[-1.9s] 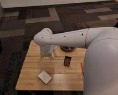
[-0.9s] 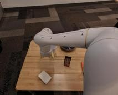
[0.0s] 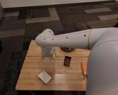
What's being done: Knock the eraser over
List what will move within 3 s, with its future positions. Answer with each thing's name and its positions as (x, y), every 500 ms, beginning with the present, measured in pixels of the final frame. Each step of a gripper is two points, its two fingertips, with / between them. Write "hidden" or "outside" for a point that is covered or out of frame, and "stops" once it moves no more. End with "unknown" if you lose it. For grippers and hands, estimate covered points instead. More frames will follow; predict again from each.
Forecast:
robot's right gripper: (42, 63)/(53, 61) (43, 64)/(55, 62) (47, 64)/(58, 63) (50, 65)/(61, 64) (52, 65)/(63, 64) (55, 64)/(66, 63) (56, 62)/(67, 61)

